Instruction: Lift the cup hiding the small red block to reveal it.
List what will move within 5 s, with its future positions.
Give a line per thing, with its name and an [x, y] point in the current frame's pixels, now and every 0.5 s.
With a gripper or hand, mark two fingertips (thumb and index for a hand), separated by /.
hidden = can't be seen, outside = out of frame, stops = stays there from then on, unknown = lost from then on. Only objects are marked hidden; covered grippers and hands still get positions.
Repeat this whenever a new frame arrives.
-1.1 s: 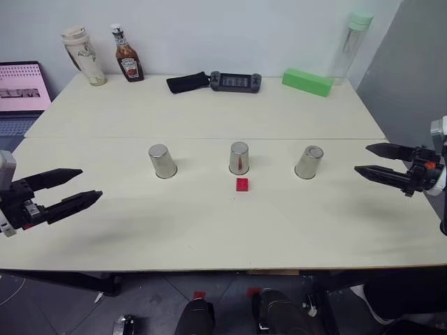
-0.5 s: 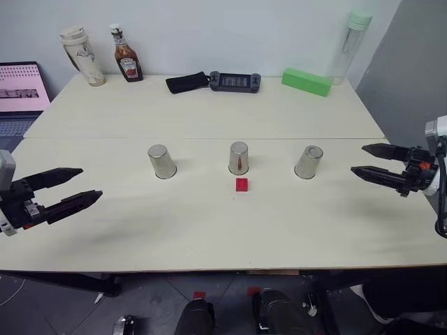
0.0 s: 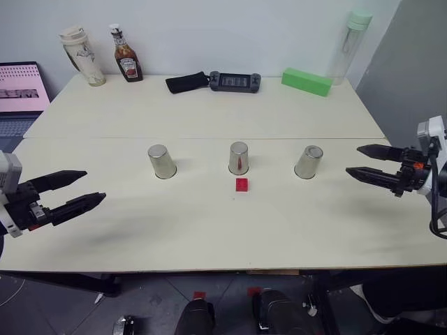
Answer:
steel cup: [239, 158] [239, 158] [239, 158] [240, 165] [258, 158] [286, 145] [305, 154] [313, 163] [314, 170] stops
steel cup: [309, 163] [309, 163] [309, 163] [309, 163] [290, 166] [273, 172] [285, 173] [234, 163] stops
left gripper: [87, 172]/[106, 195] [90, 174]/[109, 195] [95, 176]/[114, 197] [97, 177]/[116, 198] [99, 177]/[117, 198] [100, 177]/[118, 198] [98, 177]/[117, 198] [107, 176]/[125, 198] [149, 171]/[165, 199] [245, 173]/[258, 205] [243, 179]/[256, 207]
right gripper: [356, 149]/[346, 170] [351, 147]/[340, 169] [345, 146]/[334, 167] [343, 145]/[332, 167] [343, 145]/[331, 167] [342, 146]/[330, 167] [341, 146]/[329, 168] [340, 147]/[328, 169] [341, 146]/[327, 167] [337, 142]/[319, 159] [321, 141]/[298, 153]
hand on the left: outside outside [298, 117]/[278, 108] [270, 148]/[249, 144] [269, 158]/[247, 158] [298, 145]/[276, 146] [318, 151]/[296, 154] [333, 145]/[316, 146] [386, 124]/[374, 124] outside outside
hand on the right: outside outside outside [309, 117]/[301, 127] [292, 133]/[278, 141] [277, 153]/[256, 161] [295, 153]/[275, 162] [235, 154]/[213, 161] outside outside outside

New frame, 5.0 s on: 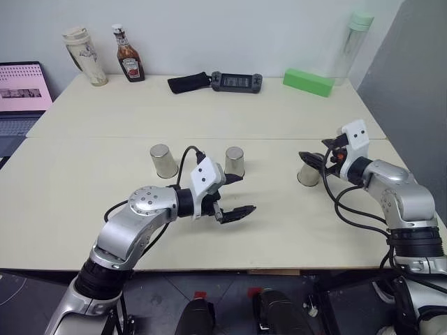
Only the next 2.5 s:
steel cup: [311, 170] [311, 169] [317, 161] [328, 154] [334, 164] [339, 174]
right gripper: [321, 141]/[298, 153] [321, 150]/[299, 161] [326, 147]/[305, 156] [337, 139]/[316, 147] [346, 141]/[324, 153] [355, 143]/[332, 159]

